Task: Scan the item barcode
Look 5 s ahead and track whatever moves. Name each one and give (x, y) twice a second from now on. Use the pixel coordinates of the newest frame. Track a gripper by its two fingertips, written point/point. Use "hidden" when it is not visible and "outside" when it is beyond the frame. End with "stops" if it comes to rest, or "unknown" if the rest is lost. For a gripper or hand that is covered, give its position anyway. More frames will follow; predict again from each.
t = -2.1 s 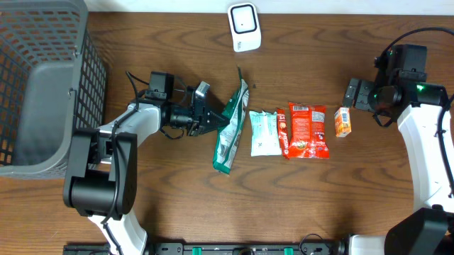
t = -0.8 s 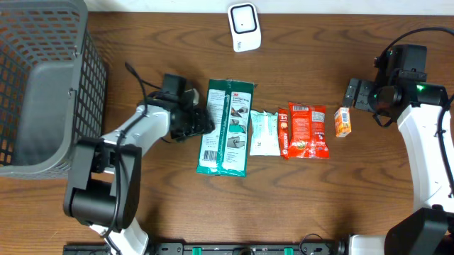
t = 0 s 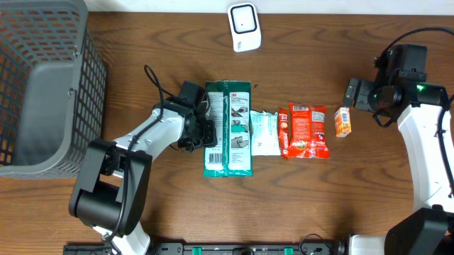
robot's left gripper: (203, 145)/(215, 143) (172, 131)/(196, 129) (151, 127)/(181, 123) stops
robot's right gripper: (347, 95)/(382, 103) (347, 95)/(382, 103) (347, 95)/(382, 103) (345, 94)/(380, 103) (332, 92)/(363, 101) (334, 111)/(334, 111) (300, 120)/(306, 121) (280, 118)/(287, 117) (281, 136)/(287, 136) (276, 143)/(281, 142) (282, 150)/(288, 149)

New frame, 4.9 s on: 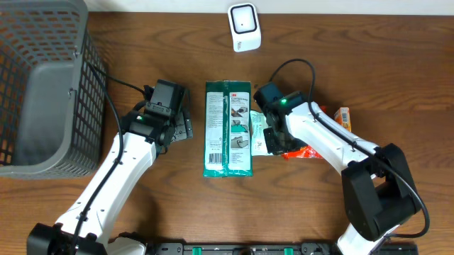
thin red coffee sachet: (283, 133) (283, 133) (284, 134) (284, 136) (284, 147) (283, 158) (282, 165) (282, 165) (284, 167) (289, 169) (292, 170)
robot's right gripper: (282, 149)/(288, 148) (281, 152)/(287, 151) (279, 150)/(286, 149) (284, 153)/(284, 153) (286, 143)/(286, 143) (259, 135)/(259, 135) (271, 150)/(283, 150) (281, 170)/(287, 171) (286, 175)/(286, 175) (288, 164)/(294, 164) (285, 177)/(294, 176)

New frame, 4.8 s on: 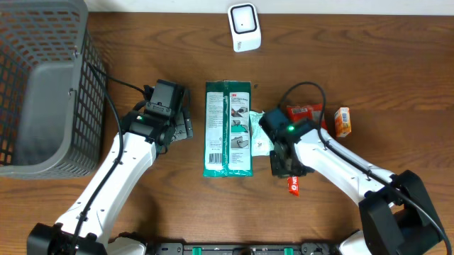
robot's right gripper: (286, 172)/(293, 172) (289, 178)/(296, 178) (290, 178)/(297, 178) (291, 179)/(300, 178) (294, 185)/(303, 184) (291, 181)/(300, 180) (291, 182)/(300, 181) (283, 174)/(291, 173) (281, 176)/(296, 174) (284, 179)/(295, 178) (288, 177)/(301, 176)

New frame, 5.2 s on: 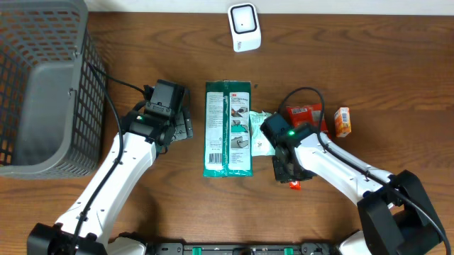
thin red coffee sachet: (291, 164) (291, 164) (291, 164) (291, 164) (291, 164) (288, 158) (282, 148) (245, 144) (222, 144) hidden hidden
robot's left gripper: (149, 128)/(181, 124) (149, 128)/(181, 124) (149, 128)/(181, 124) (149, 128)/(181, 124) (149, 128)/(181, 124) (149, 128)/(181, 124) (149, 128)/(181, 124) (149, 128)/(181, 124) (149, 128)/(181, 124) (148, 129)/(179, 123) (133, 133)/(163, 121)
robot's right gripper: (288, 177)/(299, 175) (287, 180)/(297, 179) (286, 180)/(297, 178) (286, 179)/(297, 177) (283, 176)/(294, 175) (289, 178)/(293, 178) (285, 172)/(285, 172) (250, 138)/(250, 138) (227, 141)/(228, 140) (223, 139)/(234, 132) (222, 155)/(231, 145)

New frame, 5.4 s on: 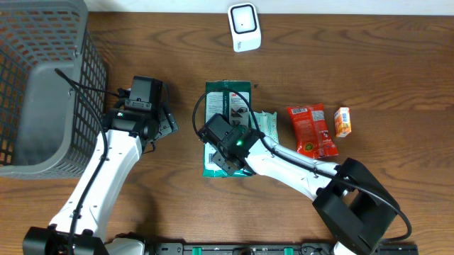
thin red coffee sachet: hidden hidden (221, 145) (221, 145) (221, 145) (223, 137) (226, 124) (220, 131) (216, 130) (214, 124) (214, 119)
robot's left gripper: (134, 133)/(164, 122) (134, 133)/(164, 122) (134, 133)/(164, 122) (134, 133)/(164, 122) (134, 133)/(164, 122) (134, 133)/(164, 122) (134, 133)/(164, 122) (136, 134)/(169, 121) (166, 124)/(198, 119) (203, 112)/(226, 113) (210, 113)/(224, 114)
robot's right gripper: (224, 158)/(232, 148) (225, 160)/(232, 151) (229, 146)/(229, 146) (223, 151)/(234, 139) (225, 155)/(233, 147) (228, 147)/(228, 147) (231, 134)/(231, 134) (220, 143)/(220, 143) (215, 141)/(215, 141) (213, 139)/(213, 139) (217, 131)/(217, 131)

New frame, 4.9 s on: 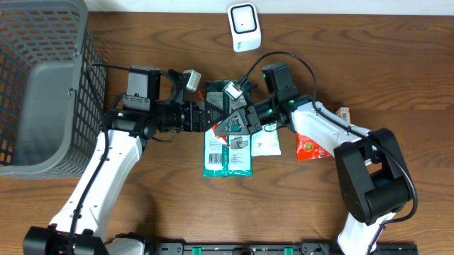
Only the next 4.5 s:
thin red coffee sachet: (213, 119) (215, 118) (214, 118) (208, 121) (196, 132) (208, 138) (216, 140) stops
robot's left gripper: (209, 113)/(225, 114) (208, 112)/(221, 113) (210, 112)/(217, 112) (205, 114)/(207, 114) (191, 125)/(194, 124) (201, 128)/(204, 127) (196, 132)/(223, 127) (165, 126)/(173, 123) (157, 125)/(166, 122) (157, 125)/(166, 122)
robot's right gripper: (216, 132)/(216, 132) (217, 131)/(217, 131) (215, 132)/(215, 132) (215, 128)/(215, 127) (227, 132)/(232, 133) (240, 132)/(248, 133) (248, 129)/(257, 128) (226, 129)/(226, 128) (218, 140)/(218, 140) (224, 148)/(224, 148)

